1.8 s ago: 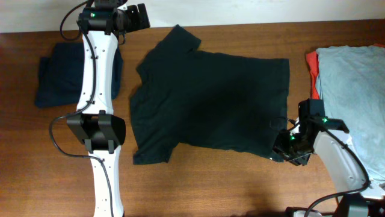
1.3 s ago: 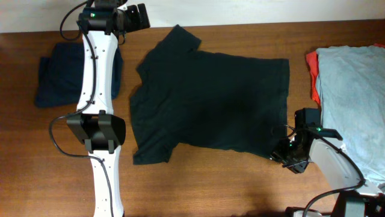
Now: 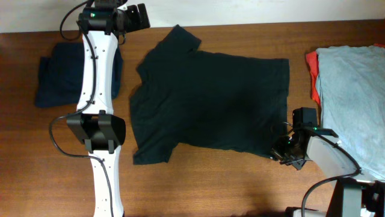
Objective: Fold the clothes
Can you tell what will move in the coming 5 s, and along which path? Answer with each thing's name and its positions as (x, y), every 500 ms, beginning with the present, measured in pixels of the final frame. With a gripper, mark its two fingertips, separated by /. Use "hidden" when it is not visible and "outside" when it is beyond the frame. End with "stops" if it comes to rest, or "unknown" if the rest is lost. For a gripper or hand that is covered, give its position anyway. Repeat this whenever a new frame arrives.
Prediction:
robot's left gripper: (116, 26)/(144, 18) (116, 26)/(144, 18) (117, 35)/(145, 28) (117, 67)/(145, 61) (120, 71)/(147, 66) (120, 104)/(148, 101) (124, 142)/(149, 137) (130, 155)/(149, 150) (136, 160)/(144, 158) (138, 157)/(138, 157) (138, 128)/(138, 128)

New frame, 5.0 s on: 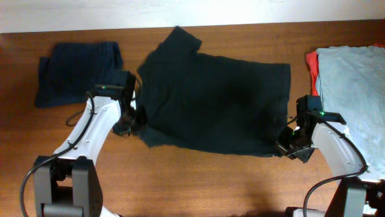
dark green t-shirt: (209, 99) (211, 94) (212, 90) (214, 85) (215, 85) (216, 84) stops
robot's left gripper: (138, 128)/(138, 128) (138, 99)/(138, 99) (152, 78)/(152, 78) (155, 74)/(155, 74) (162, 68)/(162, 68) (164, 64)/(164, 64) (170, 68)/(170, 68) (168, 68)/(168, 68) (164, 65)/(164, 65) (161, 64)/(164, 64) (153, 54)/(167, 54)
robot's right gripper: (282, 152)/(282, 153) (284, 140)/(285, 140) (286, 125)/(286, 125) (289, 121)/(289, 121) (292, 118)/(292, 118) (289, 118)/(289, 118) (290, 114)/(290, 115) (293, 112)/(294, 112) (296, 107)/(296, 107) (292, 108)/(295, 110) (282, 92)/(305, 103)

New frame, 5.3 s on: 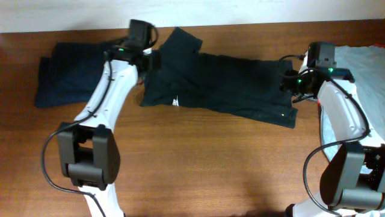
dark green t-shirt: (218, 83) (218, 83) (218, 83) (212, 84) (205, 86) stops
robot's left gripper: (147, 65)/(147, 65) (156, 88)/(156, 88) (153, 91)/(153, 91) (145, 106)/(145, 106) (137, 114)/(137, 114) (138, 103)/(138, 103) (139, 102)/(139, 102) (142, 100)/(142, 100) (150, 106)/(150, 106) (148, 107)/(148, 107) (146, 107)/(146, 107)
robot's right gripper: (281, 84)/(297, 90) (272, 95)/(272, 95) (244, 91)/(244, 91) (244, 93)/(245, 93) (233, 99)/(234, 99) (209, 96)/(209, 96) (189, 108)/(189, 108) (189, 103)/(189, 103) (192, 100)/(192, 99) (195, 97)/(195, 97) (200, 89)/(200, 89)

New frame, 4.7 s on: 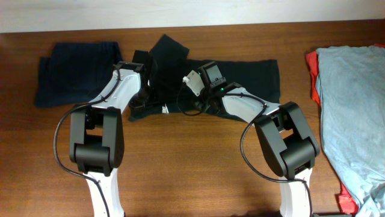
robot's right gripper: (195, 95)/(195, 95) (201, 86)/(201, 86) (209, 82)/(209, 82) (216, 92)/(216, 92) (213, 99)/(213, 99) (214, 102)/(214, 102) (224, 89)/(225, 89) (241, 83)/(242, 83) (239, 96)/(239, 96) (243, 101)/(243, 101) (252, 97)/(253, 97)

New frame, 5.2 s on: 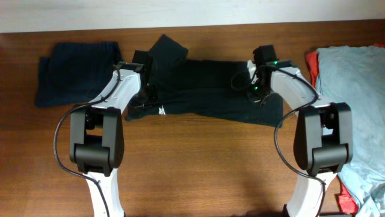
robot's left gripper: (145, 106)/(145, 106) (145, 106)/(146, 106) (145, 106)/(146, 106) (145, 106)/(146, 106) (145, 106)/(146, 106) (144, 106)/(145, 106) (144, 106)/(145, 106) (144, 106)/(145, 106) (144, 106)/(145, 106) (139, 95)/(150, 93) (142, 52)/(158, 51)
robot's right gripper: (255, 96)/(256, 96) (276, 90)/(280, 90) (277, 83)/(282, 83) (273, 90)/(279, 90) (281, 90)/(287, 89) (281, 89)/(288, 89) (272, 89)/(279, 89) (271, 91)/(278, 91) (280, 87)/(291, 87) (274, 87)/(288, 87) (274, 70)/(290, 70)

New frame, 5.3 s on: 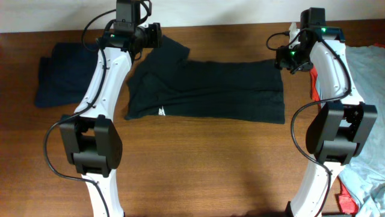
dark green t-shirt: (204, 87) (204, 87) (204, 87) (204, 87) (204, 89) (200, 95) (200, 95) (200, 95) (202, 97) stops
robot's left gripper: (143, 33)/(159, 32) (148, 78)/(148, 78) (140, 90)/(140, 90) (141, 105)/(141, 105) (140, 113)/(140, 113) (135, 130)/(135, 130) (135, 120)/(135, 120) (132, 91)/(136, 90) (131, 87)/(137, 86) (133, 53)/(147, 52) (137, 32)/(156, 30)
robot's right gripper: (275, 65)/(290, 66) (255, 87)/(255, 87) (253, 108)/(253, 108) (257, 112)/(257, 112) (262, 118)/(262, 118) (265, 123)/(265, 123) (271, 108)/(271, 108) (269, 118)/(269, 118) (277, 128)/(277, 128) (272, 109)/(283, 111) (270, 83)/(289, 87)

